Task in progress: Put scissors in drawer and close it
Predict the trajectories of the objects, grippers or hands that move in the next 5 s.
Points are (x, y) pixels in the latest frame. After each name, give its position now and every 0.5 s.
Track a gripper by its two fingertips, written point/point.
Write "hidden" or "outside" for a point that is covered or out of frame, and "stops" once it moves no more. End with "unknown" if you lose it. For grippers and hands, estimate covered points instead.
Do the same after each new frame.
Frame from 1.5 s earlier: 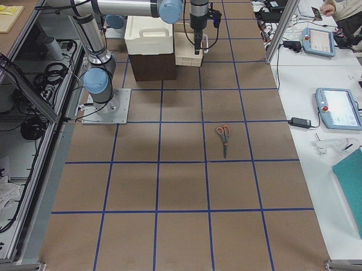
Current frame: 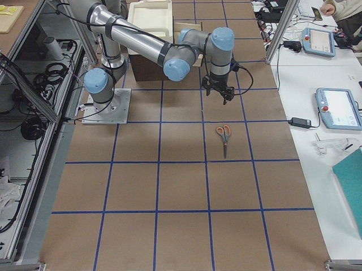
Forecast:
robot's right gripper: (209, 95)/(224, 103) (211, 120)/(229, 125) (212, 132)/(229, 136) (211, 138)/(227, 140) (214, 142)/(229, 143) (218, 143)/(233, 144) (217, 140)/(233, 141) (216, 139)/(231, 140) (216, 140)/(230, 141) stops

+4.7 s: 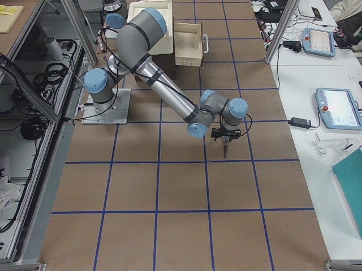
orange-handled scissors: (224, 138) (223, 139) (223, 120) (223, 98) (220, 72) (210, 42) (201, 35) (195, 31) (193, 34) (191, 37) (190, 41)
robot's right gripper: (215, 139)/(229, 140) (218, 141)/(225, 141) (221, 137)/(226, 138) (224, 111)/(230, 111) (216, 71)/(222, 71) (207, 46)/(212, 46) (198, 38)/(203, 38) (192, 36)/(197, 36) (190, 39)/(195, 39) (188, 40)/(193, 40) (185, 38)/(194, 38)

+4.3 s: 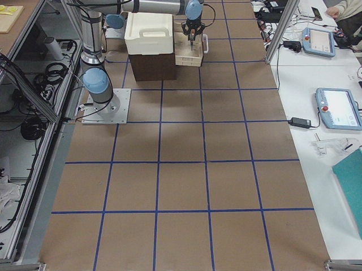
orange-handled scissors: (192, 36) (191, 39) (190, 43) stops
robot's right gripper: (189, 40)/(194, 40) (187, 39)/(193, 40) (186, 34)/(200, 36) (197, 37)/(209, 45) (207, 44)/(211, 56) (208, 45)/(209, 57) (205, 39)/(205, 51) (203, 39)/(204, 51) stops

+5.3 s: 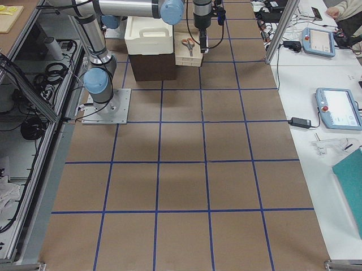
orange-handled scissors: (189, 45) (189, 45) (189, 45) (188, 45) (184, 44) (180, 43) (177, 44) hidden hidden hidden hidden
wooden drawer with white handle: (189, 45) (189, 45) (189, 45) (188, 44) (184, 43) (180, 43) (177, 43) (172, 43) (166, 43) stops
robot's left gripper: (216, 1)/(218, 9) (217, 23)/(219, 31) (215, 35)/(216, 43) (210, 38)/(211, 47) (203, 35)/(204, 43) (195, 32)/(196, 40) (191, 31)/(191, 39) (185, 29)/(185, 37) (177, 29)/(177, 37) (175, 29)/(176, 37) (189, 24)/(191, 30)

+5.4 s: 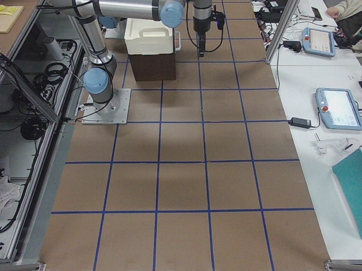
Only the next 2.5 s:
robot's left gripper: (198, 5)/(198, 12) outside outside outside outside outside

